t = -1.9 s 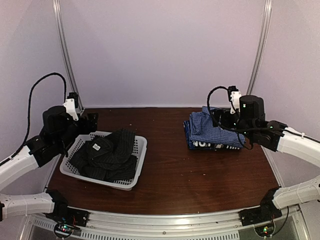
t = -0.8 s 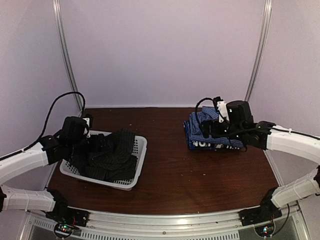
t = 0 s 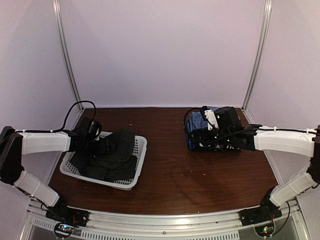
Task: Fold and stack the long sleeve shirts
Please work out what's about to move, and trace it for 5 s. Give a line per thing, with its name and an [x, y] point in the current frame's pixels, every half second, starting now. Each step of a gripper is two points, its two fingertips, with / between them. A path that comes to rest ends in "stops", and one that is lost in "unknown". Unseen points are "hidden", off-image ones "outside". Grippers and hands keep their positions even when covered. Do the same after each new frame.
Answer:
white plastic basket: [104, 160] [105, 138] [95, 117] [92, 114] stops
dark pinstriped shirt: [106, 157] [107, 135] [96, 112] [93, 109] [92, 107] stops
stack of folded blue shirts: [214, 129] [214, 129] [215, 129] [216, 129] [216, 129] [227, 129] [241, 129] [246, 131] stops
left gripper: [111, 151]/[110, 143] [110, 129]/[110, 124] [97, 109]/[97, 106] [96, 106]/[96, 103] [93, 92]/[92, 88] [107, 92]/[105, 88] [114, 103]/[113, 99] [111, 105]/[110, 100] [93, 109]/[92, 104] [96, 109]/[95, 105] [97, 92]/[97, 90]
right gripper: [192, 143]/[191, 131] [191, 143]/[190, 133] [191, 143]/[190, 134] [185, 138]/[183, 127] [183, 141]/[181, 132] [196, 142]/[193, 133] [210, 138]/[208, 129] [219, 143]/[216, 134] [209, 134]/[207, 125] [204, 135]/[202, 124] [201, 137]/[198, 125]

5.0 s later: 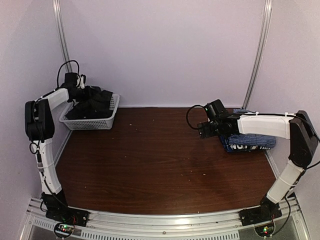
dark pinstriped shirt: [91, 105] [104, 63] [143, 117] [161, 141] [156, 136] [159, 136] [162, 138] [178, 140] [193, 143] [196, 141] [187, 124]
left gripper: [98, 92]/[97, 90] [101, 24]/[100, 22] [171, 92]/[171, 90] [202, 130]/[203, 128] [195, 112]/[195, 110] [195, 108]/[195, 106] [182, 105]/[182, 103] [170, 111]/[170, 109] [174, 143]/[174, 140] [179, 153]/[179, 150] [150, 103]/[150, 101]
right gripper: [201, 137]/[198, 125] [205, 129]/[204, 115] [218, 126]/[216, 114] [222, 133]/[220, 122] [206, 144]/[203, 137] [195, 140]/[194, 132] [198, 118]/[198, 113] [204, 102]/[205, 99] [212, 97]/[212, 94] [222, 96]/[222, 94] [231, 95]/[231, 93]

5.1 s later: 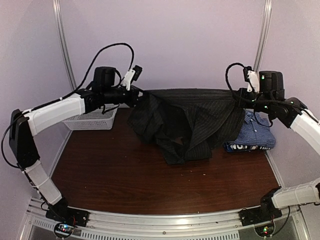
dark pinstriped shirt: [186, 121] [183, 119] [187, 126] [186, 133] [186, 139] stops
left gripper: [145, 94]/[145, 92] [147, 86]/[147, 83] [151, 99]/[151, 97] [151, 114]/[152, 110] [150, 129]/[152, 125] [147, 151]/[150, 145] [143, 156]/[146, 152] [142, 154]/[144, 152] [142, 151]/[143, 149] [139, 148]/[141, 146] [138, 143]/[140, 141]
right gripper: [232, 95]/[232, 92] [231, 94]/[231, 92] [233, 98]/[233, 95] [229, 109]/[229, 106] [225, 119]/[225, 116] [225, 125]/[225, 119] [225, 129]/[224, 123] [224, 130]/[224, 124] [224, 131]/[223, 124] [223, 132]/[222, 125] [222, 133]/[222, 127]

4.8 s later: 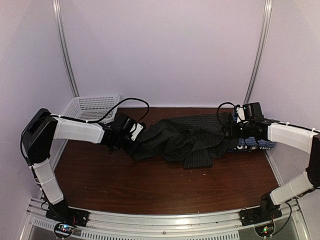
dark pinstriped shirt: [185, 139] [184, 139] [183, 139] [182, 139] [182, 139] [182, 139] [180, 138] [178, 111] [173, 98] [170, 107] [166, 122]
left gripper: [138, 145]/[139, 143] [140, 139]/[141, 137] [140, 135]/[140, 133] [140, 135]/[141, 133] [141, 131]/[141, 129] [139, 128]/[140, 126] [134, 124]/[135, 122] [117, 81]/[117, 79] [95, 55]/[94, 52] [54, 47]/[52, 44] [75, 54]/[74, 51]
right gripper: [222, 133]/[222, 127] [222, 133]/[222, 127] [219, 136]/[219, 128] [215, 135]/[214, 128] [208, 133]/[207, 126] [207, 139]/[205, 135] [211, 131]/[209, 129] [228, 78]/[228, 76] [250, 51]/[251, 48] [284, 41]/[286, 38] [263, 53]/[264, 51]

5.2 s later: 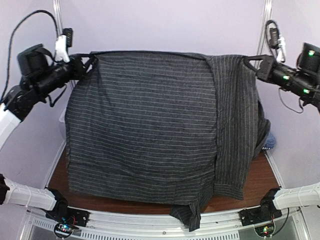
dark pinstriped shirt: [163, 127] [165, 138] [166, 150] [166, 152] [166, 152] [166, 152] [166, 151] [166, 150] [165, 149] [165, 151] [165, 151]
left gripper: [95, 58]/[94, 55] [110, 85]/[110, 82] [124, 113]/[125, 109] [128, 110]/[130, 102] [131, 104]/[130, 101] [134, 113]/[133, 110] [134, 116]/[134, 113] [133, 118]/[133, 114] [132, 120]/[132, 117] [132, 128]/[131, 125] [135, 146]/[134, 143]
right gripper: [243, 61]/[245, 58] [223, 85]/[223, 83] [203, 110]/[202, 108] [206, 114]/[203, 104] [217, 139]/[215, 128] [222, 168]/[220, 162] [217, 147]/[216, 144] [210, 116]/[210, 113] [201, 91]/[201, 88] [195, 115]/[194, 112] [197, 127]/[196, 123]

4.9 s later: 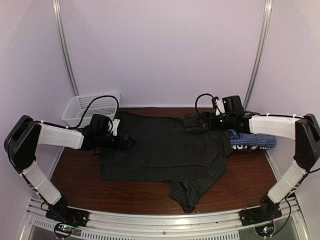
dark pinstriped shirt: [165, 151] [165, 151] [163, 156] [159, 160] [159, 160] [159, 160] [159, 159] [159, 158] [159, 155] stops
left gripper: [135, 145]/[134, 142] [134, 157]/[134, 154] [128, 167]/[128, 163] [119, 172]/[119, 169] [118, 171]/[118, 168] [126, 156]/[125, 153] [132, 153]/[131, 150] [134, 153]/[133, 150] [140, 163]/[140, 160] [160, 189]/[160, 186] [167, 186]/[167, 183]
right gripper: [198, 124]/[197, 119] [192, 154]/[191, 151] [189, 159]/[188, 156] [185, 165]/[184, 162] [183, 165]/[183, 162] [185, 178]/[183, 174] [187, 208]/[184, 202] [181, 195]/[179, 192] [179, 167]/[178, 164] [182, 160]/[180, 158] [184, 160]/[183, 158]

